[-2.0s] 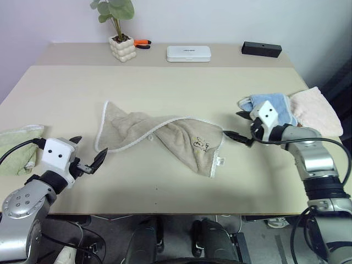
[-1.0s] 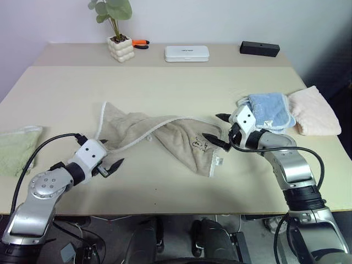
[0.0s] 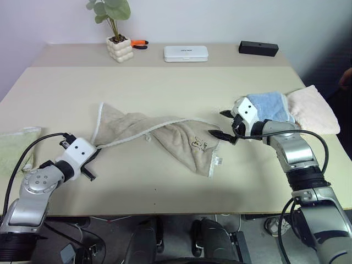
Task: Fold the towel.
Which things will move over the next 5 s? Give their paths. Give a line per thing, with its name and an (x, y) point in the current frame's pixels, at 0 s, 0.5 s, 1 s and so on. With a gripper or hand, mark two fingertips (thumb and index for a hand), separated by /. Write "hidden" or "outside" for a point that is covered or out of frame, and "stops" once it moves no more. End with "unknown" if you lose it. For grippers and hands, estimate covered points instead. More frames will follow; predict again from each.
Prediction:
beige towel: (160, 137) (159, 137) (157, 136) (154, 136) (150, 136) (150, 134) (150, 132) (150, 131) (148, 131) (147, 130) (155, 131)
left gripper: (99, 147)/(102, 148) (97, 150)/(99, 151) (88, 150)/(90, 151) (75, 152)/(78, 154) (62, 153)/(65, 157) (61, 133)/(71, 136) (60, 122)/(78, 128) (79, 112)/(102, 123) (145, 131)/(161, 148) (146, 138)/(162, 156) (143, 137)/(159, 155)
right gripper: (219, 113)/(208, 130) (217, 122)/(212, 128) (220, 124)/(217, 127) (225, 128)/(222, 132) (230, 131)/(227, 136) (230, 119)/(224, 126) (236, 117)/(225, 129) (239, 126)/(224, 139) (205, 134)/(207, 139) (212, 128)/(214, 131) (202, 131)/(204, 134)

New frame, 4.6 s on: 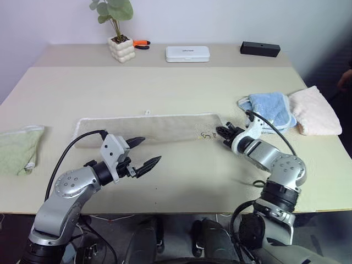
beige towel: (150, 130) (156, 131) (163, 132) (162, 132) (161, 132) (162, 132) (162, 132) (148, 128) (139, 128) (141, 132) (141, 133)
left gripper: (146, 138)/(162, 156) (142, 137)/(159, 154) (139, 136)/(156, 153) (132, 139)/(151, 153) (124, 142)/(144, 153) (112, 152)/(131, 152) (117, 142)/(125, 145) (117, 128)/(120, 132) (139, 130)/(141, 133) (128, 126)/(133, 128) (118, 122)/(122, 124)
right gripper: (216, 128)/(217, 131) (199, 131)/(200, 134) (182, 135)/(184, 137) (182, 133)/(182, 136) (183, 131)/(182, 134) (186, 103)/(175, 127) (175, 116)/(167, 142) (175, 123)/(168, 150) (180, 124)/(172, 150) (182, 119)/(177, 133) (173, 121)/(170, 127)
human hand: (344, 90)/(338, 86) (345, 90)/(339, 86) (346, 90)/(340, 86) (345, 90)/(338, 86) (344, 89)/(337, 85) (345, 91)/(339, 87) (347, 92)/(340, 88) (346, 93)/(339, 89) (346, 94)/(340, 90) (348, 99)/(343, 94) outside

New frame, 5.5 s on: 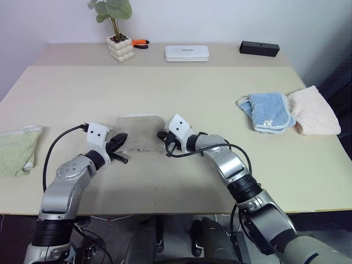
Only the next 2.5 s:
beige towel: (141, 133) (140, 133) (139, 134) (185, 102) (277, 92) (282, 103)
left gripper: (126, 133)/(128, 135) (100, 136)/(101, 138) (112, 139)/(114, 141) (118, 137)/(120, 139) (136, 133)/(137, 136) (143, 136)/(144, 137)
right gripper: (158, 133)/(157, 136) (176, 130)/(162, 138) (153, 137)/(155, 141) (192, 100)/(194, 104) (276, 93)/(277, 97) (279, 111)/(282, 119)
human hand: outside outside (333, 90)/(326, 91) (327, 84)/(320, 86) outside outside

